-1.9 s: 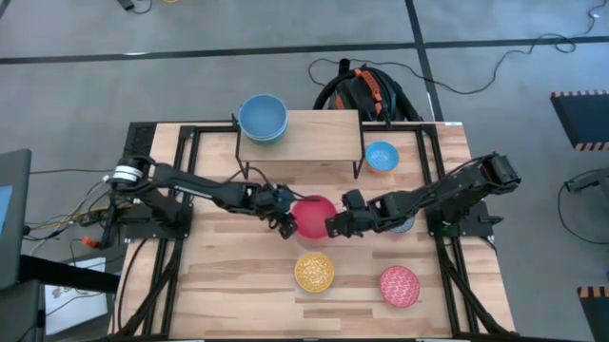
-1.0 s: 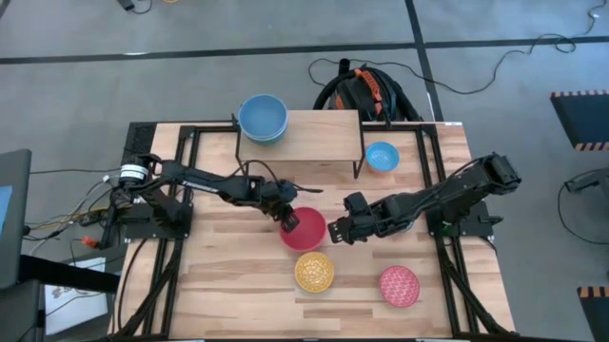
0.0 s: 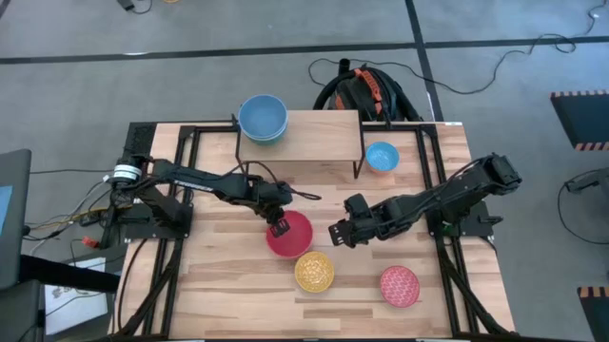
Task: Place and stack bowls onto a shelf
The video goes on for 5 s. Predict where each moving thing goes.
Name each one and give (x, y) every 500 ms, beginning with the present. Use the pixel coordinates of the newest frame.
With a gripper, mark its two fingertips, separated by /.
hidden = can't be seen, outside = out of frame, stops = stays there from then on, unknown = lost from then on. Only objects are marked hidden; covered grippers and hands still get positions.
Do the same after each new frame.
large red bowl: (289, 234) (270, 177) (262, 122) (261, 111) stops
robot's left gripper: (284, 216)/(284, 216) (264, 168)/(264, 168) (248, 98)/(248, 98) (250, 96)/(250, 96) (246, 98)/(249, 101) (259, 74)/(263, 79) (259, 90)/(263, 93) (260, 85)/(263, 88) (259, 84)/(263, 88) (265, 138)/(267, 143) (268, 184)/(270, 189)
robot's right gripper: (338, 227)/(347, 223) (330, 222)/(338, 219) (327, 219)/(333, 217) (327, 219)/(334, 217) (327, 216)/(334, 215) (325, 215)/(332, 214) (316, 212)/(323, 211) (316, 205)/(323, 203) (338, 210)/(345, 208) (380, 213)/(387, 210) (405, 206)/(412, 203)

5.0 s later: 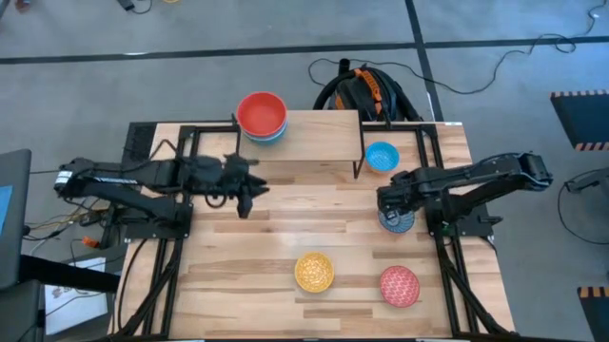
blue and white striped bowl: (397, 218) (397, 218) (391, 216) (375, 217) (354, 222) (335, 228) (329, 230) (327, 229) (327, 225) (329, 219) (332, 212)
robot's left gripper: (268, 184)/(270, 189) (276, 207)/(277, 213) (276, 211)/(278, 217) (274, 215)/(276, 221) (289, 208)/(293, 215) (307, 208)/(310, 215) (314, 216)/(318, 223) (318, 215)/(322, 221) (317, 218)/(317, 219) (318, 216)/(318, 216) (330, 197)/(330, 197)
robot's right gripper: (405, 206)/(412, 203) (402, 207)/(410, 204) (401, 211)/(406, 209) (383, 218)/(389, 217) (367, 223)/(371, 222) (345, 223)/(349, 222) (349, 221)/(353, 219) (352, 221)/(357, 220) (353, 220)/(358, 219) (345, 218)/(349, 216) (348, 216)/(357, 212)

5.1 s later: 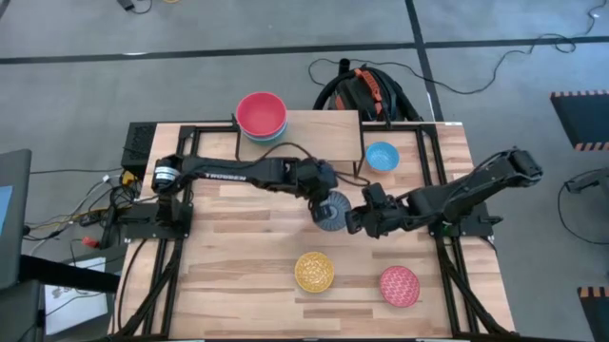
blue and white striped bowl: (332, 211) (331, 171) (330, 130) (328, 124) stops
small light blue bowl: (382, 157) (382, 157) (382, 157) (382, 157) (382, 157) (382, 157) (382, 157) (383, 158) (381, 158) (380, 168) (376, 195)
robot's left gripper: (330, 193)/(330, 193) (327, 156)/(327, 156) (327, 104)/(327, 104) (322, 111)/(322, 111) (320, 111)/(321, 113) (315, 98)/(320, 108) (314, 98)/(319, 108) (303, 116)/(307, 126) (273, 138)/(279, 148) (260, 156)/(266, 163) (263, 173)/(267, 181)
robot's right gripper: (348, 213)/(357, 210) (356, 177)/(364, 175) (353, 162)/(360, 162) (351, 162)/(358, 162) (352, 159)/(358, 159) (362, 150)/(370, 151) (395, 152)/(402, 155) (394, 161)/(400, 165) (389, 165)/(395, 168) (390, 169)/(392, 170) (383, 195)/(385, 195)

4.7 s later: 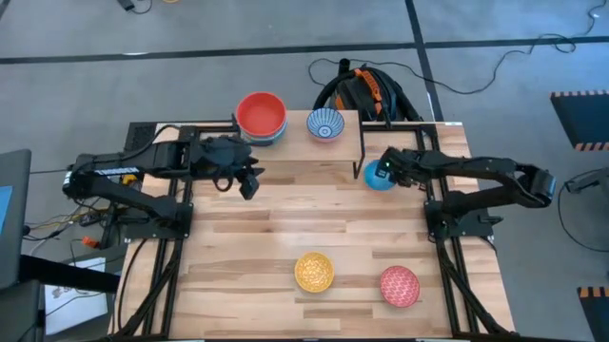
small light blue bowl: (381, 175) (373, 208) (368, 220) (360, 205) (344, 147) (329, 119) (325, 116) (328, 118) (331, 121) stops
robot's left gripper: (260, 161)/(265, 169) (265, 178)/(269, 186) (266, 183)/(270, 195) (261, 182)/(265, 194) (273, 166)/(278, 177) (269, 146)/(275, 157) (266, 143)/(271, 154) (265, 142)/(271, 152) (264, 142)/(269, 152) (264, 140)/(270, 150) (262, 151)/(267, 161)
robot's right gripper: (393, 178)/(395, 179) (380, 208)/(383, 208) (374, 220)/(376, 219) (364, 210)/(365, 210) (349, 146)/(351, 146) (339, 120)/(341, 120) (335, 115)/(338, 116) (337, 117)/(343, 118) (343, 110)/(351, 112) (341, 114)/(349, 115) (348, 115)/(356, 115)

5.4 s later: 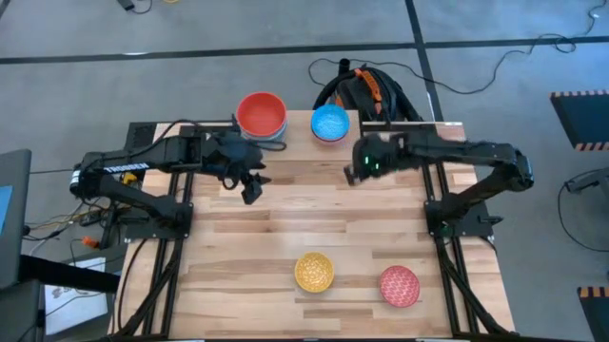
pink patterned bowl: (400, 286) (400, 286) (400, 286) (400, 286) (398, 285) (392, 280) (379, 264) (361, 210) (342, 143) (330, 114) (331, 117)
robot's left gripper: (266, 167)/(271, 179) (273, 191)/(277, 204) (278, 217)/(282, 230) (281, 218)/(284, 231) (281, 217)/(284, 230) (279, 211)/(282, 224) (274, 195)/(277, 208) (270, 183)/(274, 196) (268, 180)/(272, 192) (262, 178)/(267, 190) (260, 173)/(265, 185)
robot's right gripper: (358, 169)/(367, 165) (372, 228)/(379, 222) (395, 264)/(400, 255) (405, 271)/(411, 264) (403, 271)/(409, 265) (401, 271)/(402, 270) (393, 254)/(394, 253) (369, 188)/(370, 187) (353, 128)/(354, 127) (343, 111)/(344, 111) (345, 115)/(347, 114)

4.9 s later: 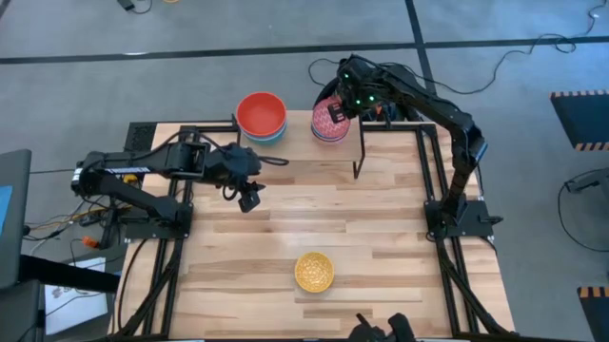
robot's left gripper: (260, 174)/(265, 186) (259, 172)/(264, 184) (259, 172)/(264, 184) (249, 165)/(255, 176) (247, 161)/(253, 172) (244, 161)/(250, 172) (243, 157)/(249, 168) (247, 166)/(252, 178) (250, 187)/(255, 199) (269, 214)/(273, 226) (271, 217)/(275, 229)
robot's right gripper: (345, 115)/(346, 115) (342, 111)/(348, 109) (314, 81)/(318, 80) (311, 96)/(313, 95) (308, 95)/(311, 95) (307, 96)/(309, 96) (313, 114)/(316, 113) (322, 177)/(325, 175) (331, 228)/(337, 225) (326, 255)/(333, 250) (324, 267)/(331, 263)

